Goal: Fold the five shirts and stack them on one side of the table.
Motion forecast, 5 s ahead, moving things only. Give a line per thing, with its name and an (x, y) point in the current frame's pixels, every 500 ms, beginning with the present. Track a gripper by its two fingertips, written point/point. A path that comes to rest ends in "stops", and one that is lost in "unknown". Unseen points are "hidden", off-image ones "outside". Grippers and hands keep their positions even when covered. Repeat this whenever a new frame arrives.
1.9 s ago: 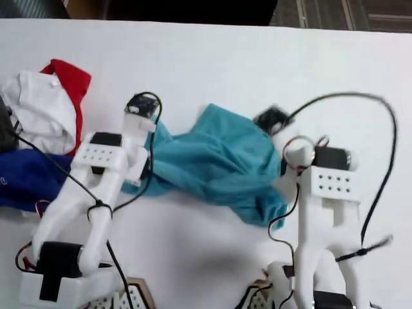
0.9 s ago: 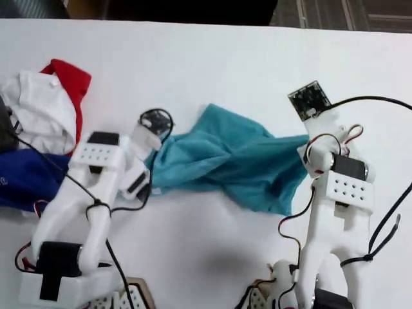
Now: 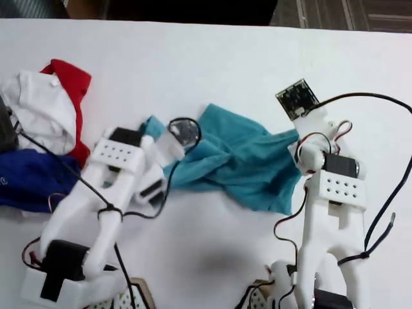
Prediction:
teal printed T-shirt: (214, 162) (210, 162) (210, 162) (211, 162) (211, 158) stops
left gripper: (158, 203)/(149, 186) (125, 153)/(120, 147) (130, 177)/(126, 164) (147, 170)/(142, 161) (151, 149)/(147, 145) (146, 129)/(141, 123) (138, 133)/(133, 121) (144, 147)/(136, 135) (153, 130)/(147, 123) (149, 131)/(142, 125) (142, 132)/(137, 127)
right gripper: (297, 137)/(303, 133) (295, 141)/(301, 137) (295, 141)/(300, 137) (288, 142)/(294, 138) stops

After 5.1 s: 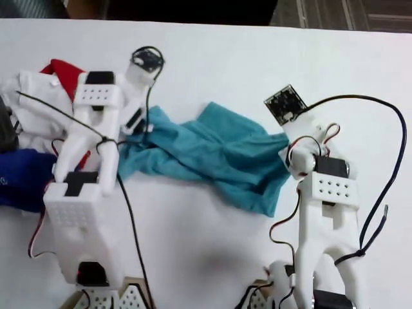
teal printed T-shirt: (210, 156) (209, 155) (214, 133) (216, 108) (228, 109) (240, 129) (250, 153) (257, 167) (260, 167) (238, 194) (227, 157)
left gripper: (142, 133)/(136, 127) (141, 122)/(137, 119) (126, 95)/(121, 92) (104, 72)/(99, 70) (85, 70)/(78, 68) (76, 84)/(68, 82) (71, 102)/(63, 100) (67, 112)/(58, 109) (60, 102)/(51, 99) (42, 122)/(34, 116) (94, 100)/(86, 96)
right gripper: (288, 142)/(294, 138) (289, 136)/(294, 132) (308, 86)/(314, 82) (357, 30)/(366, 26) (379, 42)/(390, 36) (388, 69)/(399, 64) (397, 91)/(409, 87) (406, 120)/(411, 114) (408, 121)/(411, 116) (404, 190)/(409, 183) (353, 42)/(365, 35)

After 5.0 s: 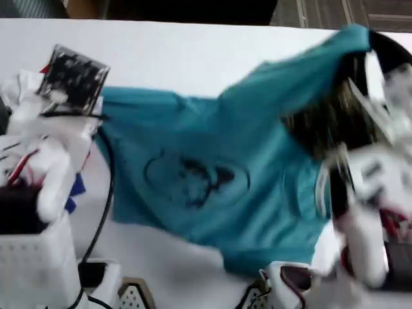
teal printed T-shirt: (229, 158) (212, 148) (213, 162) (211, 176) (209, 180) stops
left gripper: (93, 100)/(85, 97) (112, 89)/(106, 86) (123, 122)/(117, 118) (127, 150)/(121, 146) (131, 180)/(126, 174) (134, 199)/(128, 194) (134, 207)/(128, 202) (133, 210)/(128, 205) (133, 218)/(126, 205) (132, 208)/(123, 191) (130, 180)/(121, 166)
right gripper: (357, 41)/(370, 34) (297, 55)/(305, 50) (294, 77)/(301, 72) (291, 125)/(297, 120) (287, 171)/(294, 167) (288, 194)/(293, 190) (284, 210)/(290, 206) (279, 221)/(285, 217) (278, 222)/(286, 217) (276, 204)/(286, 199) (273, 175)/(284, 170)

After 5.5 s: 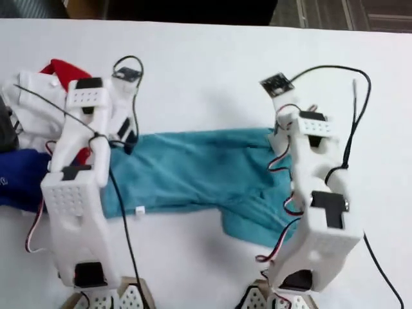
left gripper: (128, 153)/(118, 142) (120, 156)/(111, 142) (120, 145)/(112, 129) (118, 156)/(109, 144) (115, 174)/(104, 165) (114, 181)/(103, 174) (115, 182)/(103, 175) (116, 182)/(103, 175) (116, 182)/(104, 176) (116, 180)/(104, 174) (116, 184)/(104, 178)
right gripper: (270, 145)/(282, 142) (283, 140)/(294, 136) (288, 130)/(299, 126) (280, 153)/(292, 148) (268, 184)/(281, 177) (259, 201)/(272, 193) (253, 210)/(264, 200) (246, 218)/(257, 207) (243, 233)/(254, 219) (247, 238)/(251, 221) (248, 242)/(251, 231)

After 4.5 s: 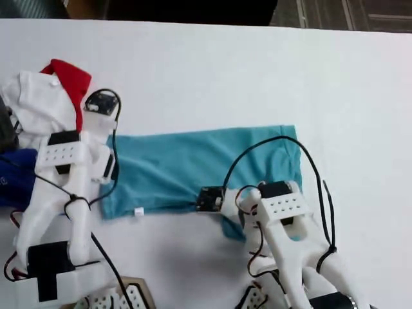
teal printed T-shirt: (209, 180) (209, 180) (209, 180) (208, 178) (205, 174) (200, 169) (197, 167) stops
left gripper: (116, 180)/(104, 174) (116, 184)/(104, 178) (116, 185)/(104, 178) (116, 185)/(104, 178) (116, 185)/(104, 178) (116, 185)/(104, 178) (116, 185)/(104, 178) (116, 185)/(104, 178) (116, 185)/(104, 178) (116, 187)/(105, 180) (117, 189)/(106, 182)
right gripper: (247, 238)/(251, 221) (248, 242)/(251, 231) (249, 238)/(252, 233) (250, 223)/(253, 218) (251, 196)/(253, 191) (245, 160)/(247, 155) (241, 147)/(243, 141) (239, 155)/(242, 146) (238, 162)/(241, 151) (244, 173)/(247, 161) (268, 155)/(274, 145)

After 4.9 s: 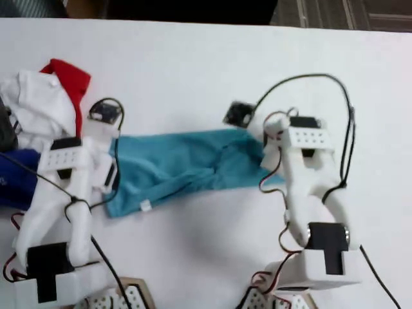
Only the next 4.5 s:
left gripper: (117, 189)/(106, 182) (117, 189)/(106, 182) (117, 189)/(106, 182) (117, 189)/(106, 182) (115, 186)/(104, 180) (116, 174)/(96, 174) (123, 166)/(92, 171) (124, 174)/(95, 175) (122, 175)/(106, 173) (135, 156)/(128, 153)
right gripper: (265, 158)/(271, 148) (277, 140)/(284, 132) (272, 141)/(280, 132) (271, 140)/(278, 132) (282, 132)/(290, 124) (289, 140)/(299, 131) (294, 155)/(305, 146) (296, 157)/(306, 148) (297, 159)/(308, 150) (321, 171)/(333, 165)

